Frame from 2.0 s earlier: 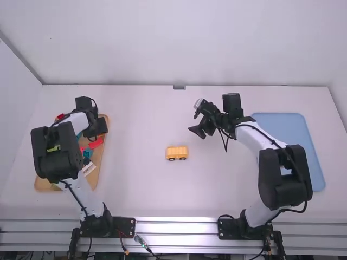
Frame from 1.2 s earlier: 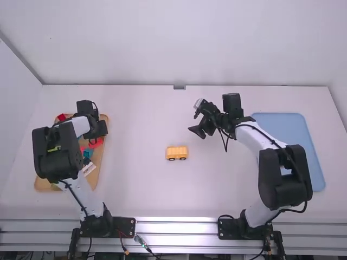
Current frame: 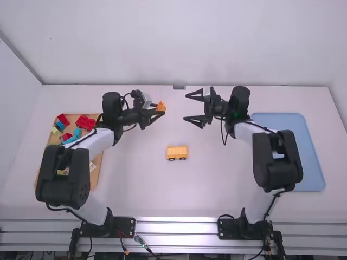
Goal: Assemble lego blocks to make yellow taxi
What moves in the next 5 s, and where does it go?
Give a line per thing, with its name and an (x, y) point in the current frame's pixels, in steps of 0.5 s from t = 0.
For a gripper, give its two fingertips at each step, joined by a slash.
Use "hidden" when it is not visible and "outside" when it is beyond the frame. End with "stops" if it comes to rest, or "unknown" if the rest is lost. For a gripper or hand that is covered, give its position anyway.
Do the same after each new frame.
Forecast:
yellow lego roof block: (160, 107) (170, 118) (171, 120) (182, 126) (195, 134) (202, 145) (205, 152) stops
robot's left gripper: (162, 107)/(164, 112) (173, 118)/(174, 124) (174, 120)/(175, 126) (171, 114)/(176, 133) (159, 114)/(172, 126) (156, 112)/(170, 126) (152, 112)/(166, 124) (157, 119)/(168, 135) (167, 129)/(170, 149) (169, 130)/(171, 151) (170, 130)/(171, 151)
robot's right gripper: (184, 118)/(185, 97) (174, 128)/(170, 114) (173, 125)/(171, 117) (174, 120)/(173, 115) (191, 129)/(195, 127) (199, 146)/(200, 141) (200, 158)/(202, 142) (198, 150)/(200, 132) (202, 151)/(204, 133) (204, 158)/(207, 139) (203, 158)/(205, 143)

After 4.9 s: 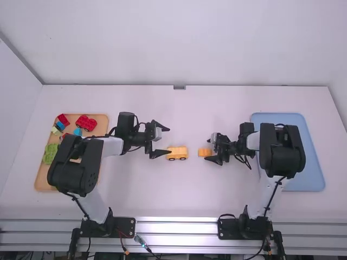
yellow lego roof block: (205, 152) (205, 152) (204, 152) (203, 152) (196, 149) (190, 150) (184, 151) stops
robot's left gripper: (170, 130)/(171, 151) (170, 131)/(171, 152) (170, 134)/(171, 154) (172, 140)/(173, 159) (174, 145)/(175, 164) (175, 148)/(175, 161) (175, 147)/(176, 163) (178, 149)/(179, 163) stops
robot's right gripper: (205, 158)/(207, 142) (206, 157)/(207, 145) (204, 155)/(204, 151) (203, 155)/(204, 150) (196, 153)/(196, 148) (190, 153)/(190, 148) (185, 154)/(184, 149) (185, 154)/(184, 149) (184, 155)/(184, 149) (182, 155)/(182, 149) (181, 155)/(180, 150)

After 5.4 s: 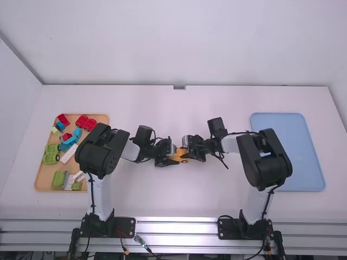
yellow lego car base with wheels: (178, 155) (178, 156) (177, 155) (177, 156) (178, 156) (178, 156) (178, 157) (178, 157) (200, 151) (239, 142) (277, 133)
yellow lego roof block: (182, 152) (181, 153) (180, 152) (181, 152) (181, 152) (182, 153) (181, 153) (180, 154) (203, 148) (240, 139) (278, 129)
robot's left gripper: (178, 151)/(179, 162) (178, 152)/(178, 163) (177, 151)/(177, 162) (177, 151)/(178, 162) (178, 151)/(178, 162) (178, 150)/(178, 164) (173, 143)/(175, 163) (154, 120)/(161, 142) (130, 106)/(145, 122) (129, 100)/(145, 116) (125, 93)/(143, 110)
robot's right gripper: (180, 156)/(180, 150) (180, 157)/(180, 151) (178, 156)/(177, 150) (178, 155)/(178, 150) (181, 158)/(180, 149) (181, 154)/(179, 134) (186, 156)/(186, 136) (176, 164)/(177, 145) (174, 161)/(174, 151) (210, 137)/(215, 128) (272, 131)/(284, 131)

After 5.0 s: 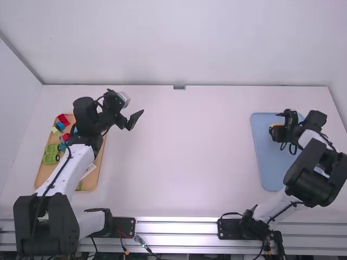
yellow lego car base with wheels: (277, 133) (275, 148) (275, 148) (275, 148) (275, 148) (275, 148) (275, 148) hidden (275, 148) stops
yellow lego roof block: (278, 129) (278, 146) (277, 146) (277, 146) (277, 146) (277, 146) (277, 146) hidden (277, 146) stops
robot's left gripper: (125, 93)/(143, 110) (119, 97)/(139, 106) (118, 95)/(139, 103) (113, 73)/(138, 89) (100, 80)/(124, 89) (93, 109)/(107, 110) (102, 134)/(106, 134) (108, 145)/(108, 145) (111, 149)/(111, 149) stops
robot's right gripper: (272, 131)/(284, 131) (267, 140)/(287, 144) (259, 115)/(283, 116) (227, 87)/(252, 75) (250, 80)/(274, 72) (260, 77)/(277, 76) (275, 88)/(281, 88) (270, 119)/(270, 119) (263, 136)/(263, 136) (256, 144)/(256, 144) (249, 149)/(249, 149)

